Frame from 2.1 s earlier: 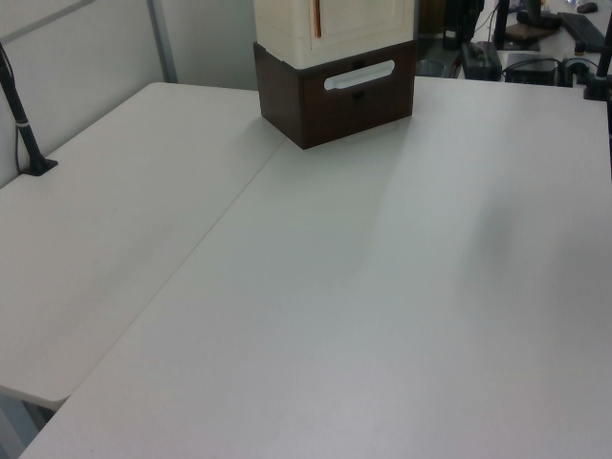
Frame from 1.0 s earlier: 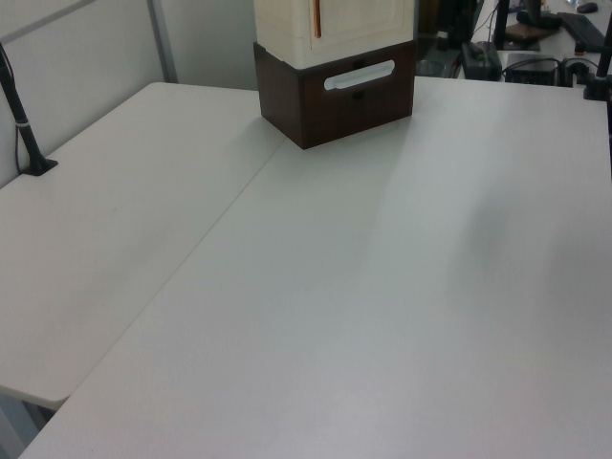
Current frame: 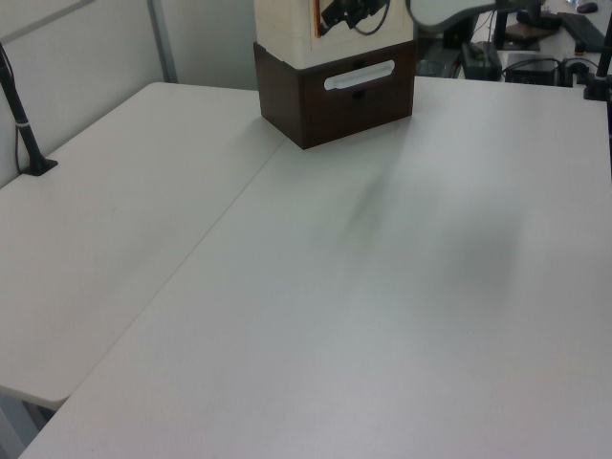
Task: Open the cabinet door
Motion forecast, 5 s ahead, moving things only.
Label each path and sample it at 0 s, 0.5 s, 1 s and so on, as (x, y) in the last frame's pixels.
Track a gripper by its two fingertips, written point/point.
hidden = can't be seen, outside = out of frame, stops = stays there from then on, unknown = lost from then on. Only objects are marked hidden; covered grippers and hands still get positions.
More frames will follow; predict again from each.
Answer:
gripper: (347, 24)/(320, 30) (337, 18)/(309, 24) (334, 26)/(307, 31) (329, 24)/(303, 29) (327, 15)/(301, 19) (323, 13)/(301, 16) (317, 13)/(308, 14) outside outside (332, 11)/(306, 14) (330, 21)/(305, 26)

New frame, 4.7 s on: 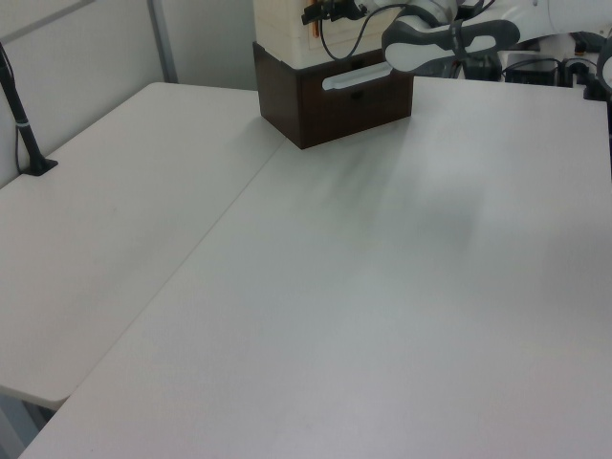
cream cabinet door with copper handle: (355, 13) (355, 13) (355, 13) (355, 13) (355, 13) (355, 13) (355, 13) (356, 13) (357, 15) (361, 17) (366, 19)
gripper: (330, 17)/(304, 20) (331, 17)/(305, 22) (330, 15)/(304, 21) (328, 9)/(305, 15) (324, 8)/(311, 12) (317, 10)/(311, 12) (317, 9)/(312, 11) (318, 10)/(313, 11) (321, 14)/(315, 15) (333, 18)/(328, 20) (349, 22)/(339, 25)

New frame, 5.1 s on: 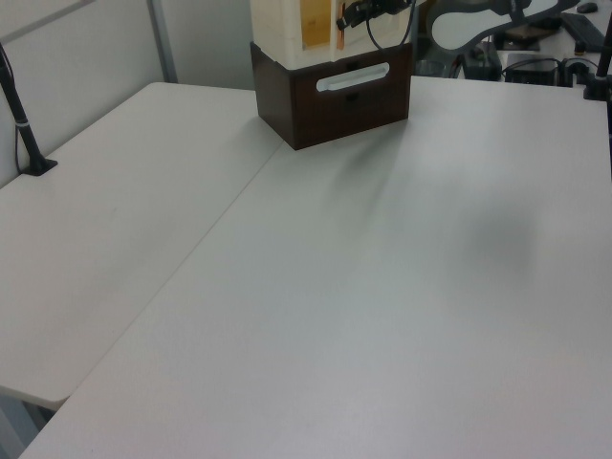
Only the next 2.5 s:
cream cabinet door with copper handle: (367, 19) (375, 21) (394, 24) (406, 22) (414, 20) (417, 20)
gripper: (351, 22)/(340, 25) (373, 36)/(358, 40) (429, 73)/(416, 78) (482, 58)/(469, 65) (477, 55)/(458, 71) (479, 50)/(457, 66)

